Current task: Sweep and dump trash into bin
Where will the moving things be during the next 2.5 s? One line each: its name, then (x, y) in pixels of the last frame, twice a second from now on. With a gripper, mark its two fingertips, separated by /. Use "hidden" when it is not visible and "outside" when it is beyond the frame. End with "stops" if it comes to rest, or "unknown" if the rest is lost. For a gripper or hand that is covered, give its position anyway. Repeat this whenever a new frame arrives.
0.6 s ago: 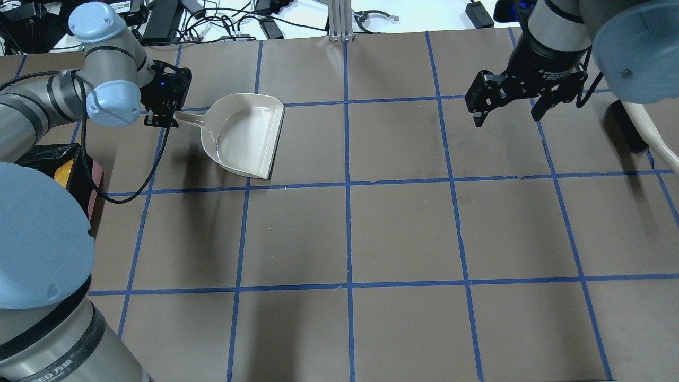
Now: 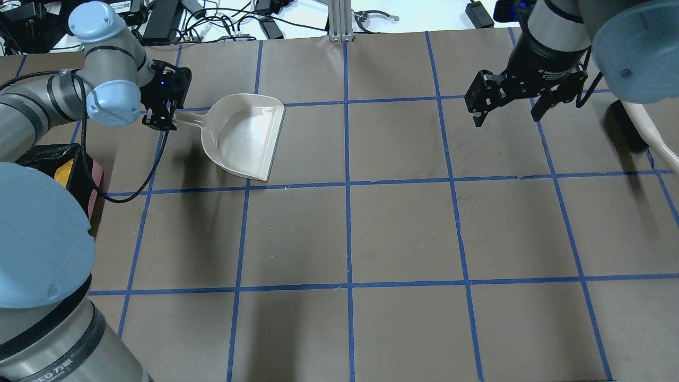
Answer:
robot's left gripper: (181, 108)/(174, 128) (164, 82)/(159, 117) (154, 77)/(175, 110) (142, 93)/(188, 107) (163, 131)/(220, 123) (163, 152)/(222, 140)

